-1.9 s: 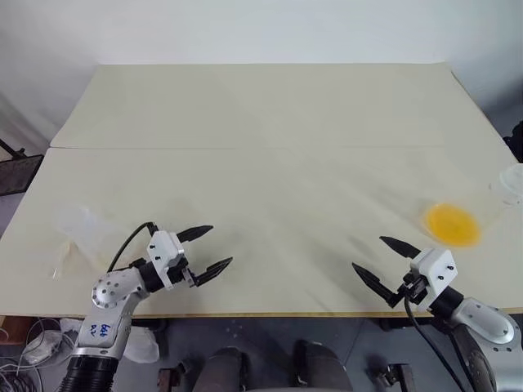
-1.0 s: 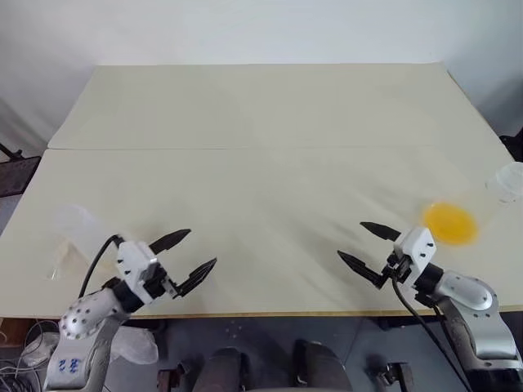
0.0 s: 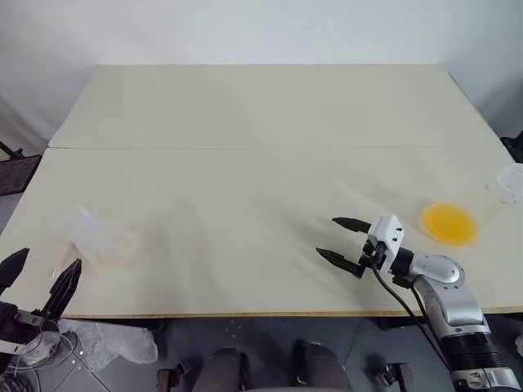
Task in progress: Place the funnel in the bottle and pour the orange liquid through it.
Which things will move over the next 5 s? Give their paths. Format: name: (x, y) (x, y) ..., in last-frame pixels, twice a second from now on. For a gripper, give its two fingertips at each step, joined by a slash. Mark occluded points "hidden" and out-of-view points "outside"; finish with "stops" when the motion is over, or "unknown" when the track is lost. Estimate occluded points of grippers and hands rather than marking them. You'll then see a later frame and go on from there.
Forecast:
translucent plastic conical bottle: (96, 235) (112, 226) (127, 218) (169, 200) (276, 203) (310, 215) (314, 219) (315, 218) (315, 215) stops
left gripper: (29, 248)/(80, 259) (66, 225)/(106, 236) (102, 202)/(132, 213) (162, 171)/(182, 185) (285, 173)/(293, 197) (326, 188)/(331, 214) (334, 192)/(338, 221) (333, 189)/(338, 230) (329, 181)/(336, 220) (312, 178)/(318, 212) (247, 151)/(261, 180)
right gripper: (332, 219)/(315, 248) (336, 221)/(318, 249) (339, 222)/(321, 251) (348, 225)/(327, 253) (384, 234)/(359, 261) (400, 245)/(369, 271) (404, 247)/(371, 272) (405, 246)/(371, 271) (408, 242)/(374, 268) (410, 246)/(376, 270) (405, 236)/(373, 262)

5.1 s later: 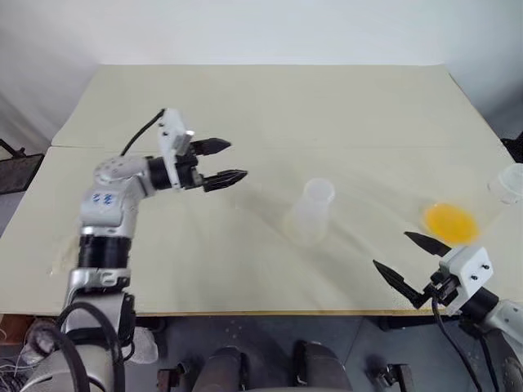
small clear funnel: (76, 257) (76, 257) (76, 257) (76, 257) (74, 256) (83, 231) (173, 195) (269, 165) (314, 158) (320, 164) (323, 169)
left gripper: (231, 145)/(248, 172) (133, 200)/(163, 214) (36, 260)/(81, 259) (25, 266)/(68, 259) (56, 252)/(85, 246) (73, 228)/(76, 229) (160, 189)/(163, 190) (257, 159)/(258, 162) (301, 154)/(302, 157) (309, 162)/(308, 166) (311, 169)/(310, 174)
right gripper: (404, 233)/(373, 260) (386, 229)/(360, 257) (368, 234)/(347, 262) (369, 235)/(348, 264) (369, 235)/(348, 263) (370, 235)/(349, 263) (378, 232)/(353, 260) (387, 228)/(358, 257) (393, 226)/(360, 254) (396, 228)/(361, 255) (397, 231)/(361, 257)

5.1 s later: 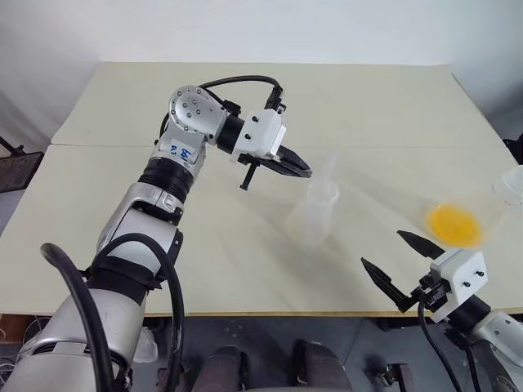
small clear funnel: (324, 170) (325, 180) stops
large clear conical flask: (474, 208) (474, 208) (474, 208) (474, 208) (474, 208) (474, 208) (474, 208) (474, 208) (474, 208) (476, 207) (476, 194)
left gripper: (311, 171)/(311, 176) (330, 145)/(312, 187) (287, 147)/(280, 192) (254, 170)/(259, 208) (255, 190)/(262, 227) (255, 196)/(266, 233) (256, 198)/(268, 235) stops
right gripper: (397, 231)/(361, 257) (400, 231)/(364, 257) (444, 241)/(399, 258) outside outside (521, 208)/(513, 216) (521, 196)/(486, 206) (521, 179)/(485, 188) (521, 169)/(487, 177) (521, 167)/(489, 176) (513, 157)/(473, 165)

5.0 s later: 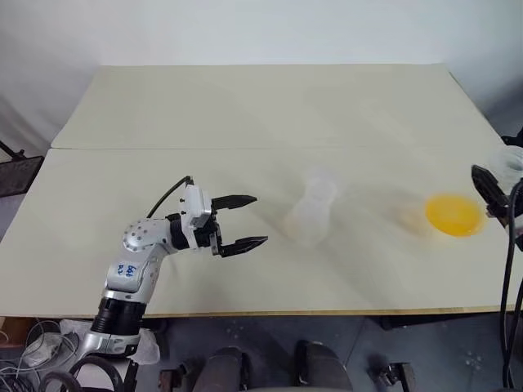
large clear conical flask: (476, 194) (424, 177) (399, 156) (401, 136) (400, 128) (399, 123) (399, 117) (398, 114) (399, 111) (404, 105) (402, 106)
left gripper: (257, 198)/(268, 238) (258, 188)/(264, 226) (261, 184)/(262, 223) (268, 185)/(268, 226) (270, 185)/(270, 225) (272, 182)/(272, 222) (275, 175)/(275, 216) (273, 171)/(274, 211) stops
right gripper: (513, 157)/(473, 165) (435, 142)/(401, 160) (383, 125)/(360, 155) (363, 117)/(352, 153) (354, 121)/(349, 157) (350, 125)/(350, 160) (346, 126)/(349, 161) stops

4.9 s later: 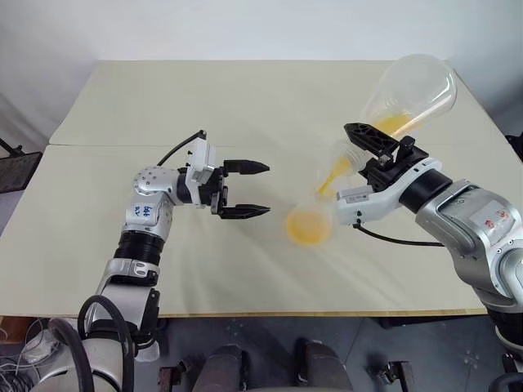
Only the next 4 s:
large clear conical flask: (401, 106) (405, 104) (405, 104) (405, 111) (409, 122) (413, 132) (452, 167) (456, 190) (456, 190)
left gripper: (270, 168)/(270, 209) (270, 170)/(270, 210) (271, 167)/(271, 207) (272, 165)/(272, 206) (272, 164)/(272, 205) (272, 163)/(273, 203) (270, 168)/(271, 207) (267, 170)/(269, 210) (260, 169)/(266, 205)
right gripper: (344, 126)/(349, 161) (347, 125)/(352, 160) (346, 126)/(351, 161) (355, 120)/(352, 157) (373, 110)/(358, 149) (391, 100)/(364, 140) (486, 135)/(452, 143) (490, 153)/(446, 165) (521, 122)/(468, 137)

